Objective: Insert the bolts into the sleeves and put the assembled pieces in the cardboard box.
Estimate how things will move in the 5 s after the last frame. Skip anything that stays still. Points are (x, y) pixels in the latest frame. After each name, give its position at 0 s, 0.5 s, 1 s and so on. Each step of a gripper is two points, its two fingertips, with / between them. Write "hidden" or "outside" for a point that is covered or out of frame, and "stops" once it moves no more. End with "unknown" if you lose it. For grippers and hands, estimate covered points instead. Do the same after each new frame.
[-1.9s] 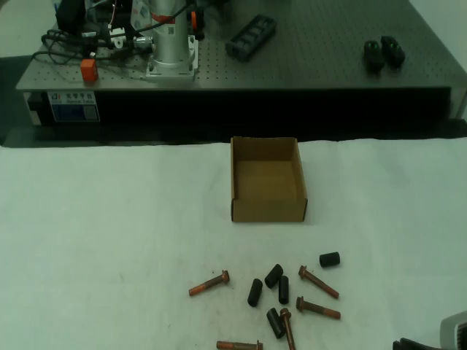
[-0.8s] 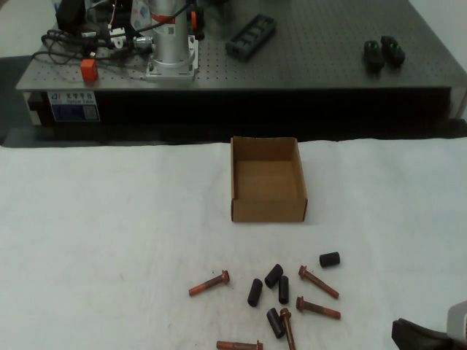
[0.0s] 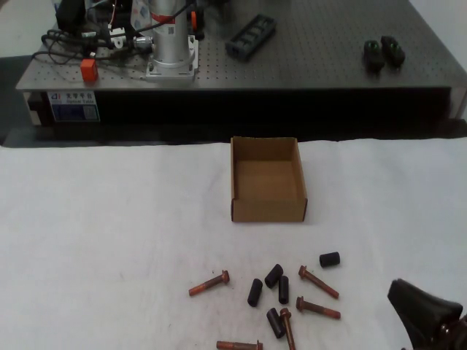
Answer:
rusty flange bolt: (318, 281) (318, 281) (318, 281) (318, 281) (320, 286) (369, 264) (401, 277) (405, 282) (367, 250) (319, 210) (287, 182)
black cylindrical sleeve: (255, 292) (255, 292) (255, 292) (255, 292) (255, 292) (255, 292) (255, 292) (255, 290) (263, 271) (273, 247) (276, 220)
left gripper: outside outside (125, 327)/(146, 338) (125, 301)/(146, 313) (161, 320)/(179, 330) (224, 290)/(248, 295) (238, 283)/(264, 291) (245, 293)/(259, 297) (257, 273)/(268, 279) (270, 246)/(280, 256) (275, 217)/(285, 228)
right gripper: (390, 288)/(398, 281) (379, 271)/(390, 263) (356, 305)/(373, 297) (314, 299)/(332, 292) (311, 292)/(324, 286) (365, 269)/(378, 265) (398, 278)/(410, 274) (402, 281)/(413, 278) (363, 247)/(373, 242) (315, 205)/(323, 197) (299, 199)/(306, 190)

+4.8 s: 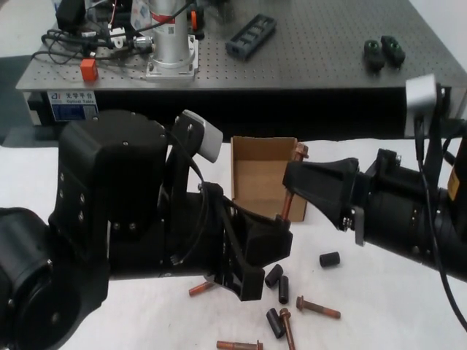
rusty flange bolt: (291, 186) (280, 176) (269, 166) (285, 177) (294, 186) (293, 188) hidden hidden hidden hidden (293, 188)
rusty flange bolt: (318, 308) (318, 308) (318, 308) (318, 308) (318, 308) (319, 311) (355, 310) (403, 307) (401, 310) (364, 248) (313, 165)
black cylindrical sleeve: (279, 233) (273, 201) (267, 168) (285, 172) (293, 182) (293, 184) hidden hidden hidden hidden (293, 184)
black cylindrical sleeve: (274, 276) (274, 276) (274, 276) (274, 276) (274, 276) (274, 276) (274, 276) (274, 276) (274, 270) (276, 256) (281, 241)
left gripper: (278, 230)/(287, 242) (271, 197)/(281, 206) (264, 165)/(274, 171) (280, 167)/(291, 170) (261, 158)/(280, 160) (220, 163)/(249, 168) (230, 213)/(258, 221) (263, 270)/(284, 279) (265, 273)/(279, 278) (270, 255)/(282, 263) (280, 237)/(290, 249)
right gripper: (287, 179)/(293, 171) (318, 228)/(324, 220) (348, 277)/(355, 269) (367, 320)/(382, 315) (336, 329)/(356, 324) (313, 319)/(329, 313) (351, 311)/(363, 306) (399, 306)/(412, 301) (397, 308)/(409, 304) (359, 245)/(370, 238) (306, 157)/(314, 149)

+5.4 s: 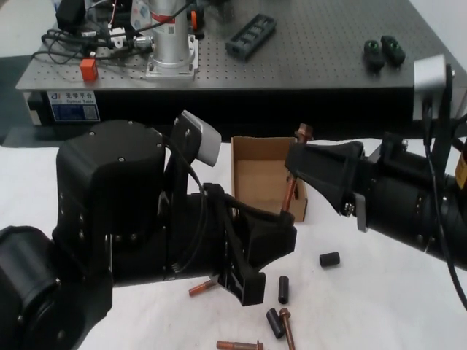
rusty flange bolt: (295, 171) (275, 152) (255, 134) (270, 160) (281, 181) (273, 184) (264, 186) stops
black cylindrical sleeve: (283, 230) (269, 181) (255, 132) (270, 157) (281, 178) (272, 180) (263, 183) stops
left gripper: (283, 227)/(292, 238) (268, 178)/(278, 187) (253, 128)/(263, 135) (265, 149)/(277, 154) (267, 168)/(281, 170) (234, 175)/(250, 175) (201, 182)/(219, 180) (189, 196)/(202, 199) (198, 261)/(213, 269) (205, 275)/(217, 285) (205, 277)/(215, 287)
right gripper: (288, 162)/(296, 152) (310, 186)/(317, 177) (333, 210)/(339, 202) (348, 261)/(358, 254) (357, 300)/(370, 293) (343, 289)/(357, 280) (329, 277)/(344, 266) (326, 276)/(336, 267) (331, 265)/(342, 259) (351, 267)/(362, 261) (350, 267)/(361, 261)

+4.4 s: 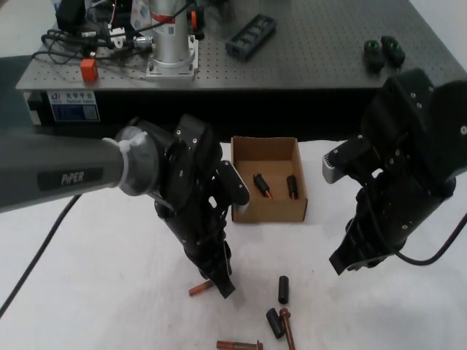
rusty flange bolt: (209, 284) (209, 284) (209, 284) (218, 242) (251, 159) (260, 142) (263, 139) (274, 134) (304, 120) (294, 149) (284, 177)
black cylindrical sleeve: hidden hidden hidden hidden (255, 235) (256, 203) (258, 189) (269, 165) (303, 121) (293, 149) (284, 177)
left gripper: (205, 274)/(217, 285) (205, 277)/(216, 287) (205, 279)/(214, 288) (214, 235)/(223, 243) (250, 142)/(257, 148) (259, 122)/(267, 128) (262, 118)/(269, 124) (266, 120)/(274, 127) (266, 146)/(276, 155) (250, 230)/(261, 244) (234, 314)/(246, 332)
right gripper: (352, 267)/(362, 261) (351, 267)/(361, 261) (349, 267)/(360, 262) (328, 266)/(337, 259) (263, 244)/(271, 237) (250, 208)/(257, 200) (251, 193)/(259, 186) (262, 168)/(270, 161) (297, 123)/(306, 116) (287, 149)/(298, 145) (278, 175)/(290, 174)

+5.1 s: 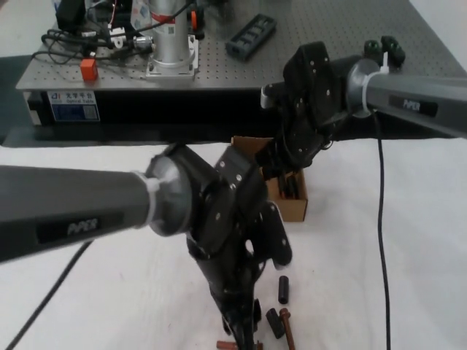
rusty flange bolt: (240, 346) (237, 336) (233, 326) (178, 249) (178, 209) (216, 176) (253, 167) (275, 167) (276, 169) (283, 173) (291, 155)
black cylindrical sleeve: (284, 289) (284, 289) (284, 289) (284, 289) (290, 270) (300, 238) (296, 255) (288, 260) (279, 231) (283, 198) (291, 150)
left gripper: (231, 331)/(243, 349) (231, 326)/(241, 341) (231, 321)/(239, 332) (179, 238)/(191, 246) (179, 193)/(192, 200) (216, 156)/(228, 163) (253, 145)/(263, 151) (276, 144)/(285, 149) (277, 145)/(286, 151) (279, 150)/(292, 156) (276, 169)/(289, 176)
right gripper: (276, 180)/(288, 179) (292, 168)/(308, 164) (308, 157)/(327, 149) (280, 262)/(301, 256) (283, 274)/(296, 268) (295, 241)/(306, 236) (292, 258)/(301, 251) (283, 264)/(291, 256) (274, 235)/(283, 227) (278, 200)/(287, 192) (285, 153)/(294, 146)

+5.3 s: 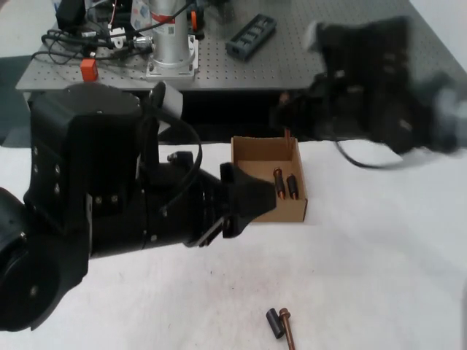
rusty flange bolt: (286, 120) (270, 187) (270, 187) (270, 187) (270, 187) (270, 187) hidden hidden hidden (270, 187) (270, 187)
rusty flange bolt: (288, 330) (288, 330) (288, 330) (289, 330) (293, 331) (320, 315) (390, 327) (428, 345) (405, 307) (338, 207) (304, 215)
black cylindrical sleeve: (285, 117) (269, 185) (269, 186) (269, 186) (269, 186) (269, 186) hidden hidden hidden (269, 186) (269, 186)
black cylindrical sleeve: (276, 323) (276, 323) (276, 323) (275, 323) (268, 326) (266, 327) (266, 327) (265, 326) (269, 313) (283, 284) (289, 285)
left gripper: (263, 190)/(274, 196) (258, 199)/(266, 205) (253, 199)/(261, 204) (249, 212)/(258, 218) (245, 220)/(254, 226) (241, 271)/(256, 270) (240, 313)/(277, 315) (248, 326)/(280, 330) (263, 318)/(276, 323) (281, 285)/(291, 296) (288, 286)/(298, 300)
right gripper: (279, 119)/(290, 114) (263, 183)/(277, 182) (277, 163)/(298, 158) (281, 325)/(306, 323) (288, 334)/(303, 332) (314, 317)/(326, 314) (384, 330)/(397, 326) outside outside (320, 181)/(328, 172) (299, 205)/(306, 196)

